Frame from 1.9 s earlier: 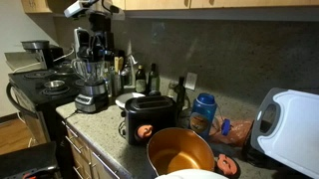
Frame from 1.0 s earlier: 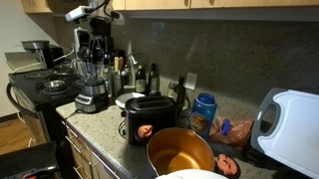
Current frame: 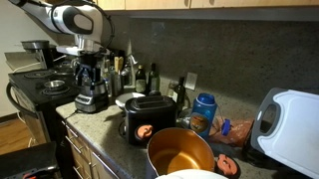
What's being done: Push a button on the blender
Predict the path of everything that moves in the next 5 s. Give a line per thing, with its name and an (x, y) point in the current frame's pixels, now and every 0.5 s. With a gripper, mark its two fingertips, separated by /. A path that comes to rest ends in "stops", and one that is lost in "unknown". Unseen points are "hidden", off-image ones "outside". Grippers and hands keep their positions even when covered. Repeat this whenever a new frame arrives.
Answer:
gripper: (92, 90)/(80, 85) (87, 97)/(74, 93) (90, 104)/(77, 100) (90, 105)/(76, 102) (89, 102)/(75, 99) (86, 101)/(80, 100) (83, 99)/(82, 99) stops

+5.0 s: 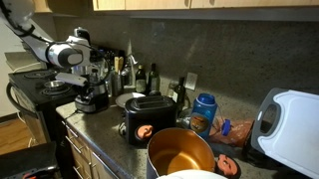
gripper: (84, 100)/(84, 100) (84, 100)/(84, 100) (84, 100)/(84, 100) (84, 100)/(84, 100) (84, 100)/(84, 100) (84, 100)/(84, 100) (84, 99)/(84, 99) (82, 98)/(82, 97) (81, 97)/(80, 97) (88, 95)/(88, 94) (92, 90)/(92, 90)

